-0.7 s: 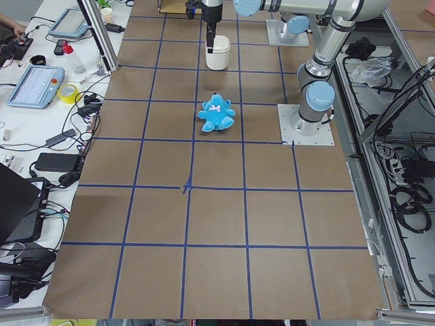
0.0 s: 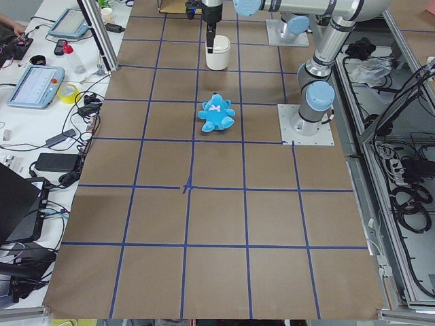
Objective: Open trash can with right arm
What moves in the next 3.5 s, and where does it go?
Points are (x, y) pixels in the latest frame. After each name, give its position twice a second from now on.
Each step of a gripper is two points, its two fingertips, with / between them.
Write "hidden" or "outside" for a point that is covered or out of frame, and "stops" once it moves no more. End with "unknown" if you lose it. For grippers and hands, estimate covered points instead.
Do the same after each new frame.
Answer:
right gripper: (211, 27)/(211, 26) (214, 31)/(214, 30) (216, 35)/(216, 34) (219, 39)/(219, 38) (219, 41)/(219, 40) (217, 37)/(217, 36) (215, 33)/(215, 31) (213, 31)/(213, 29)

